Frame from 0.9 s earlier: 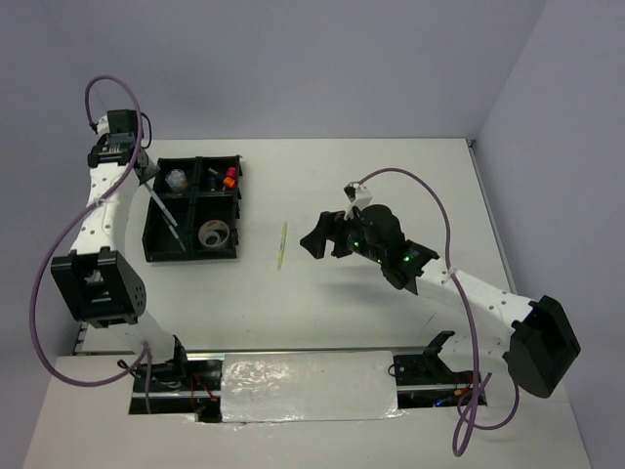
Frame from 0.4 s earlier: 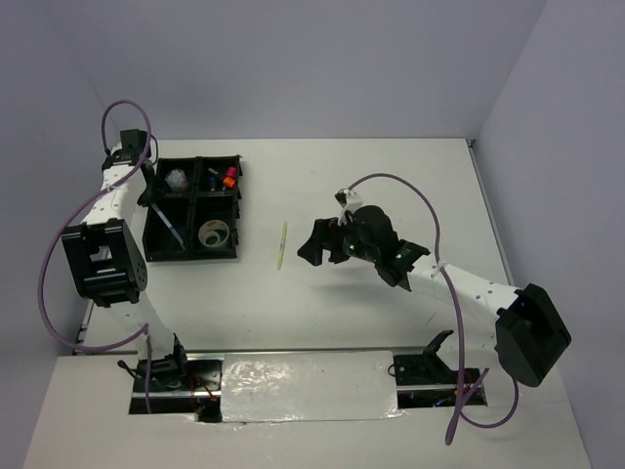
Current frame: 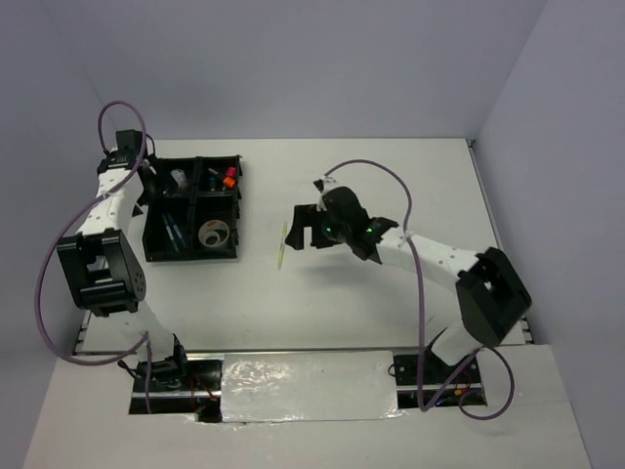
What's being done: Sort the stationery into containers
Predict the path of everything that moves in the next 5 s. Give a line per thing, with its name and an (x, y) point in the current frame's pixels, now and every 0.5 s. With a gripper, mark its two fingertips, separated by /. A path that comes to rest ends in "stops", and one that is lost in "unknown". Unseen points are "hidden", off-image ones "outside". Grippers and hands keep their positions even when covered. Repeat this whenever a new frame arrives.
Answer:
yellow highlighter pen: (282, 245) (282, 245) (282, 245) (284, 253) (271, 254) (246, 253) (184, 224) (163, 217) (170, 233) stops
robot's left gripper: (142, 211)/(169, 192) (153, 213)/(186, 199) (163, 225)/(196, 212) (181, 232)/(211, 221) (249, 243)/(269, 236) (259, 233)/(261, 232) (167, 202)/(170, 199) (139, 203)/(149, 196) (137, 202)/(167, 184) (133, 235)/(169, 220) (124, 261)/(163, 247)
robot's right gripper: (287, 241)/(313, 237) (281, 246)/(303, 244) (272, 246)/(290, 243) (286, 250)/(286, 250) (265, 246)/(265, 246) (257, 252)/(260, 251) (287, 238)/(314, 234) (302, 250)/(329, 244) (319, 248)/(349, 240) (404, 228)/(442, 224) (439, 250)/(478, 247)

